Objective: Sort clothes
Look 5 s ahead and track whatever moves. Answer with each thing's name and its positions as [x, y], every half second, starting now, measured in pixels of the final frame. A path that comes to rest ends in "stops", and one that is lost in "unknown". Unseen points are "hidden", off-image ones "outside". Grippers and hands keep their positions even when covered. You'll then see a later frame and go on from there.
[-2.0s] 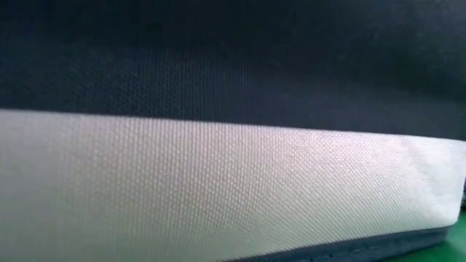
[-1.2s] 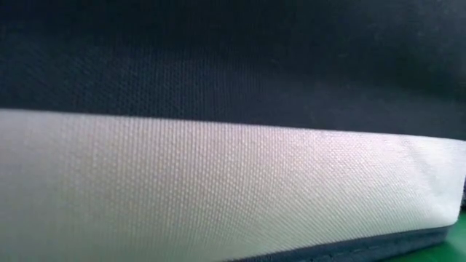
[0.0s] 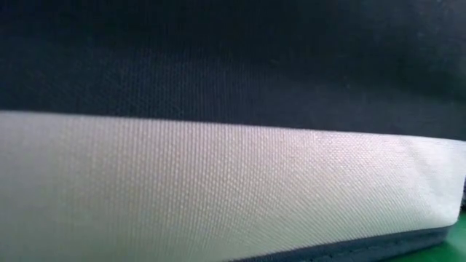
navy and white striped fabric basket: [229, 127] [229, 127] [229, 127] [226, 127] [219, 126] [212, 124] [208, 124] [208, 124] [221, 127] stops

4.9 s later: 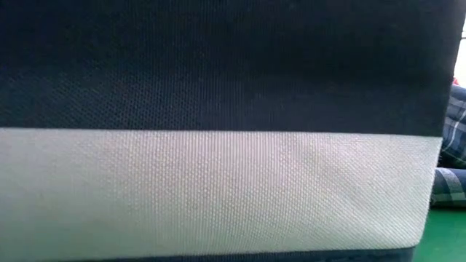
blue plaid shirt: [446, 149] [448, 161] [449, 165] [450, 164] hidden hidden hidden hidden hidden hidden hidden

